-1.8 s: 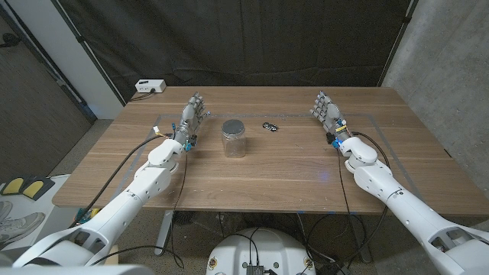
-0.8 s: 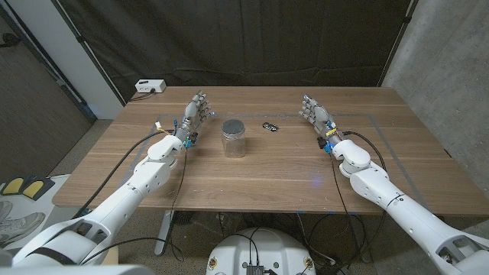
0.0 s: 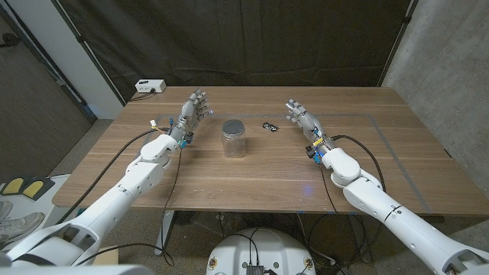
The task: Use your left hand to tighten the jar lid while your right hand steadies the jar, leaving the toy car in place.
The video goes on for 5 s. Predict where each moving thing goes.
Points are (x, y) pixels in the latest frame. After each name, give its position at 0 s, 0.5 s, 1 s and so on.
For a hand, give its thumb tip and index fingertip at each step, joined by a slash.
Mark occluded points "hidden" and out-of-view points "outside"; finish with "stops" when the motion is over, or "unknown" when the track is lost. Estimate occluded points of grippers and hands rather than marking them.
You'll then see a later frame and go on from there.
left robot hand: (212, 112)/(199, 89) (212, 108)/(202, 86) (212, 104)/(204, 82) (215, 95)/(214, 78) (223, 85)/(224, 74) (230, 80)/(230, 69) (231, 77)/(233, 65) (233, 75)/(236, 63) (233, 74)/(237, 63) stops
right robot hand: (287, 117)/(290, 100) (277, 122)/(284, 105) (266, 127)/(279, 110) (256, 135)/(272, 116) (248, 143)/(264, 120) (242, 147)/(257, 124) (237, 148)/(253, 125) (232, 149)/(248, 124) (227, 149)/(242, 124) (222, 148)/(237, 125) (217, 147)/(231, 125)

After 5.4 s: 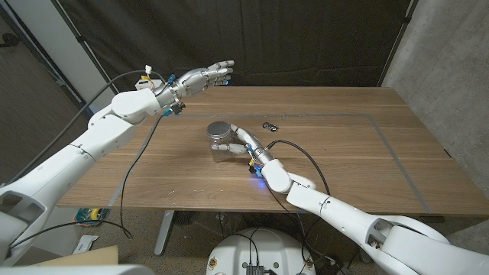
clear jar with metal lid: (220, 141) (222, 140) (224, 139) (226, 138) (234, 134) (238, 131) (238, 131) stops
left robot hand: (231, 70)/(234, 63) (235, 81)/(239, 70) (238, 91)/(243, 76) (241, 102)/(248, 83) (235, 105)/(241, 87) (233, 109)/(238, 92) (235, 114)/(240, 97) (238, 119)/(242, 102) (240, 123)/(245, 107) (242, 127)/(247, 111) (242, 130)/(250, 117)
right robot hand: (212, 147)/(227, 125) (214, 146)/(228, 124) (215, 145)/(230, 124) (216, 144)/(231, 124) (223, 138)/(238, 120) (227, 136)/(243, 118) (229, 135)/(244, 118) (231, 134)/(244, 117) stops

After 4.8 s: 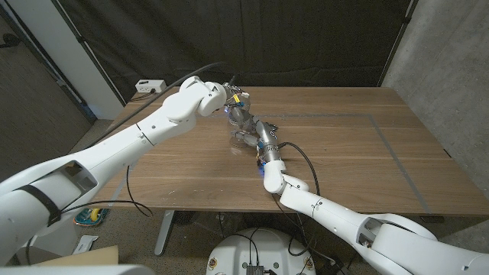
clear jar with metal lid: (241, 130) (241, 130) (238, 130) (236, 130) (236, 130) (235, 130) (232, 130) stops
left robot hand: (244, 128)/(249, 114) (239, 133)/(252, 121) (233, 135)/(252, 128) (231, 134)/(251, 125) (235, 130)/(253, 117) (239, 119)/(245, 97) (239, 115)/(244, 94) (237, 118)/(240, 103) (236, 122)/(239, 108) (234, 125)/(240, 112) (233, 127)/(243, 115)
right robot hand: (233, 133)/(247, 118) (233, 135)/(247, 118) (231, 137)/(246, 119) (229, 137)/(244, 119) (229, 135)/(243, 117) (228, 137)/(242, 115) (226, 134)/(239, 115) stops

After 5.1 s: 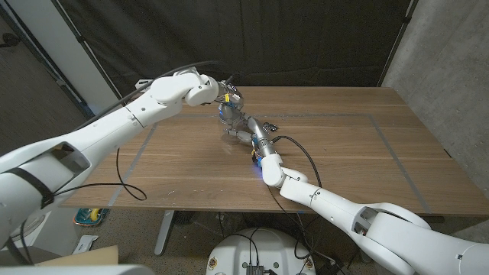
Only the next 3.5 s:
left robot hand: (233, 128)/(243, 115) (227, 131)/(248, 122) (221, 130)/(252, 120) (239, 125)/(269, 109) (256, 98)/(267, 68) (255, 75)/(252, 48) (243, 61)/(234, 41) (223, 62)/(216, 49)
right robot hand: (226, 131)/(239, 113) (228, 131)/(241, 112) (230, 128)/(243, 112) (229, 128)/(244, 111) (230, 126)/(244, 110) (229, 122)/(245, 106) (234, 114)/(245, 102) (249, 99)/(255, 91)

